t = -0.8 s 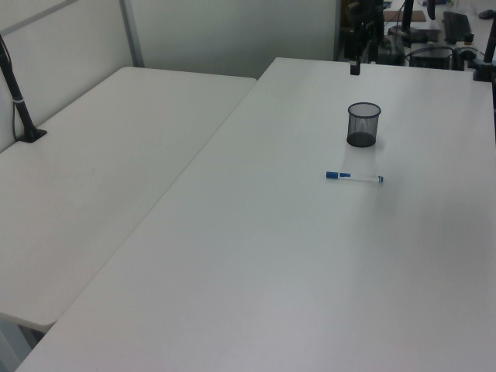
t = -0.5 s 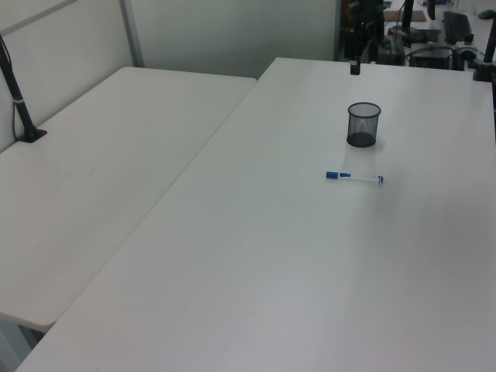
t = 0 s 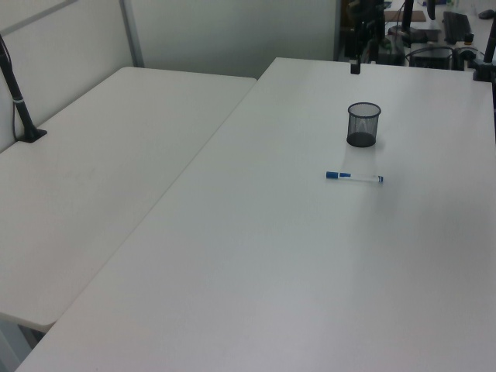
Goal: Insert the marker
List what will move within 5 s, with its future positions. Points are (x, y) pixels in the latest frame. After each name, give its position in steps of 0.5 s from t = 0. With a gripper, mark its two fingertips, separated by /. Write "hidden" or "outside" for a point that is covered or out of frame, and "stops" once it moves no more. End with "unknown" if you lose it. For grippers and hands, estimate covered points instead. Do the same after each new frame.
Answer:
blue and white marker: (354, 177) (354, 177) (354, 177) (354, 177) (354, 177) (354, 178) (353, 180) (350, 172) (341, 137) (344, 91) (348, 69)
gripper: (372, 62)/(356, 74) (369, 70)/(353, 82) (350, 112)/(336, 126) (344, 147)/(333, 161) (345, 166)/(339, 178) (343, 175)/(340, 181) (342, 176)/(341, 180) (340, 173)/(338, 177) (331, 134)/(328, 137) (337, 80)/(334, 83) (340, 62)/(337, 64)

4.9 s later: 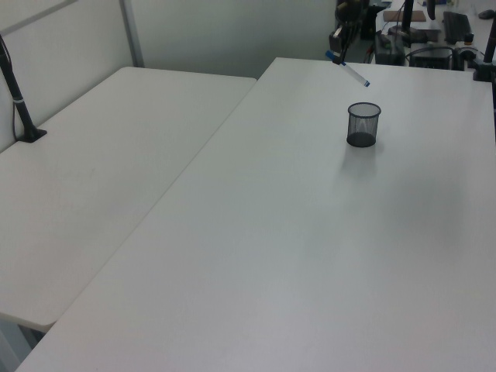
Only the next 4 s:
blue and white marker: (347, 68) (352, 79) (355, 90) (351, 100) (353, 102) (357, 112) (360, 119) stops
gripper: (340, 61)/(337, 64) (347, 67)/(344, 69) (346, 85)/(344, 87) (343, 94)/(340, 96) (344, 97)/(342, 100) (347, 95)/(342, 101) (356, 84)/(343, 99) (347, 82)/(333, 96) (355, 78)/(340, 92)

